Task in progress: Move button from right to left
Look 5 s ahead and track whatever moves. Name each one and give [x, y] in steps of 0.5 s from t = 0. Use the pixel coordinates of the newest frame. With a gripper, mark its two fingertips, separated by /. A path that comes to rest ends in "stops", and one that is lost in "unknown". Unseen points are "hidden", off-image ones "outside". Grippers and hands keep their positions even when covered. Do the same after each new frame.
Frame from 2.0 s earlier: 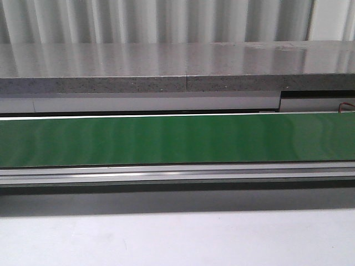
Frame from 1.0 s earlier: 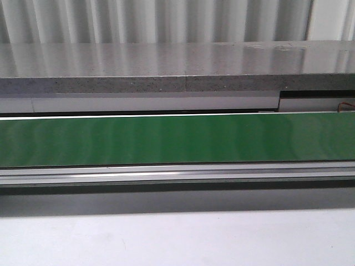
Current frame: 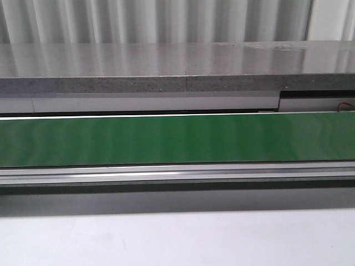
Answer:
push button with yellow cap and blue base: hidden hidden [347, 120] [338, 125] [323, 126] [305, 126] [284, 127] [264, 127] [245, 128] [225, 128] [205, 129]

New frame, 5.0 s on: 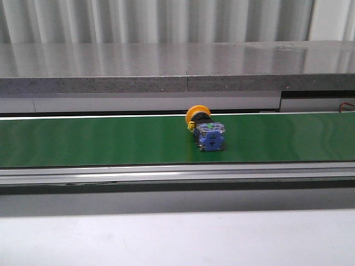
push button with yellow cap and blue base: [205, 129] [185, 129] [164, 129] [143, 130] [130, 130] [101, 101] [60, 60] hidden hidden hidden hidden
robot's left gripper: outside [32, 93]/[86, 85] [113, 106]/[161, 103] [125, 138]/[171, 139] [133, 149]/[157, 151] [107, 130]/[129, 134] outside outside outside outside outside

